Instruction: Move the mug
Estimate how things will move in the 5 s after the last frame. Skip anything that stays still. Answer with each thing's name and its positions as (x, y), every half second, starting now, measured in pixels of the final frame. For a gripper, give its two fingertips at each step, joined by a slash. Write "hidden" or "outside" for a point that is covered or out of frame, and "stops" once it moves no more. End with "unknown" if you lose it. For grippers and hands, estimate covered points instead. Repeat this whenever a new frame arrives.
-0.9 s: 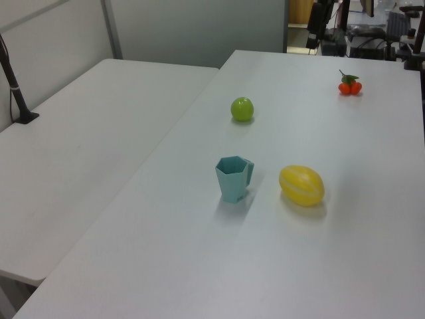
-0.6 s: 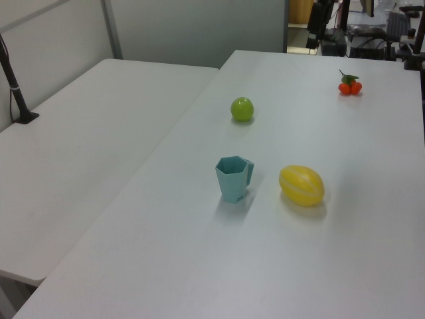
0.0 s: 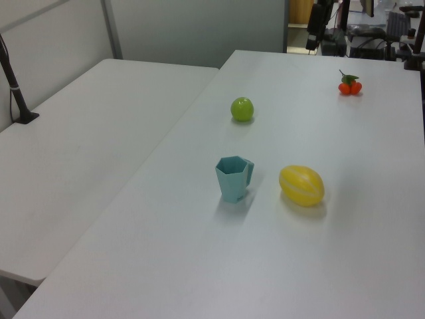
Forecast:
teal hexagonal mug: (234, 178) (234, 178) (234, 178) (234, 178) (234, 178) (234, 178) (232, 178) (232, 178) (230, 176) (229, 160) (241, 119)
gripper: (320, 42)/(312, 52) (306, 53)/(312, 65) (283, 75)/(297, 89) (261, 113)/(275, 128) (248, 145)/(261, 163) (245, 160)/(255, 173) (244, 168)/(251, 176) (245, 171)/(249, 176) (245, 170)/(249, 176) (241, 157)/(245, 163) (257, 116)/(261, 121)

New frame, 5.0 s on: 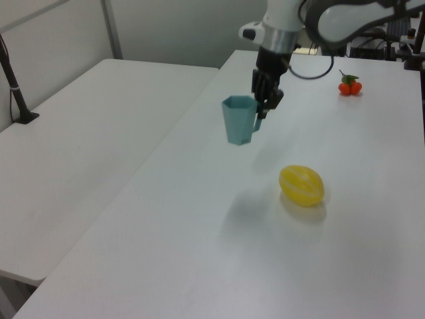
teal hexagonal mug: (241, 119) (278, 81) (312, 88) (324, 114) (324, 128) stops
gripper: (258, 116)/(261, 121) (298, 76)/(300, 81) (333, 84)/(334, 88) (344, 111)/(344, 115) (344, 127)/(342, 131) (343, 127)/(341, 131) (344, 126)/(341, 135) (346, 119)/(340, 134) (348, 64)/(342, 80) (348, 41)/(341, 53) (325, 40)/(320, 49)

